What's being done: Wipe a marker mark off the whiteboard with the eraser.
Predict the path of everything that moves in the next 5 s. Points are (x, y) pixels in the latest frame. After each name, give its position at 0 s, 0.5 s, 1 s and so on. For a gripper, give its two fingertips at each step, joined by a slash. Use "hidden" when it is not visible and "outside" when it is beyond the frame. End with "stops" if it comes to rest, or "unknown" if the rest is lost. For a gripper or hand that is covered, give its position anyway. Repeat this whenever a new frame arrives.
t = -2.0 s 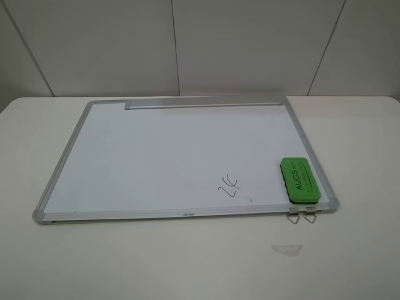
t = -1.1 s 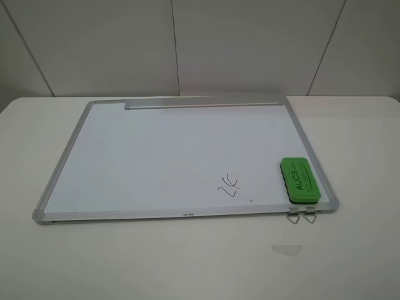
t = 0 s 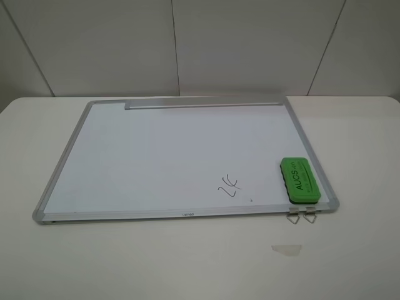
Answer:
green whiteboard eraser: (301, 181) (301, 181) (301, 181) (301, 181) (301, 181) (301, 181) (301, 181) (301, 181) (290, 168) (241, 161) (213, 194)
black robot gripper: outside outside (344, 145)/(397, 154) (295, 157)/(343, 155) (277, 167)/(320, 164) (282, 174)/(322, 172) (283, 179)/(320, 176) (284, 183)/(317, 180) (274, 172)/(305, 166) (227, 168)/(255, 155) (202, 207)/(223, 185)

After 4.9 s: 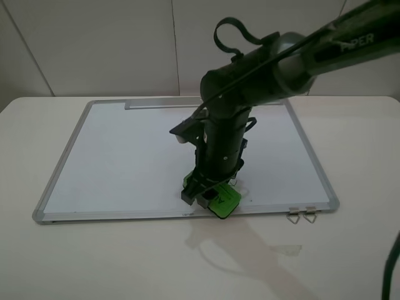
green whiteboard eraser: (212, 193) (215, 196) (214, 196) (215, 193) (228, 178) (234, 167) (194, 179) (219, 161) (239, 151) (242, 155) (245, 158)
black robot gripper: (202, 206)/(223, 185) (204, 212)/(223, 184) (206, 213)/(223, 184) (209, 213)/(219, 181) (221, 193)/(234, 167) (226, 179)/(241, 158) (183, 190)/(203, 170) (207, 170)/(228, 154) (227, 160)/(249, 146) (230, 163)/(253, 149) (232, 165)/(257, 153)

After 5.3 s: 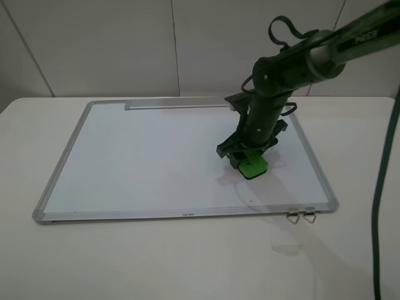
green whiteboard eraser: (247, 160) (240, 157) (235, 154) (247, 158) (293, 172) (296, 169) stops
black robot gripper: (234, 167)/(260, 156) (227, 163)/(253, 152) (222, 161)/(248, 150) (234, 165)/(260, 153) (278, 178)/(308, 170) (279, 174)/(315, 170) (285, 167)/(328, 165) (330, 135)/(378, 138) outside outside outside

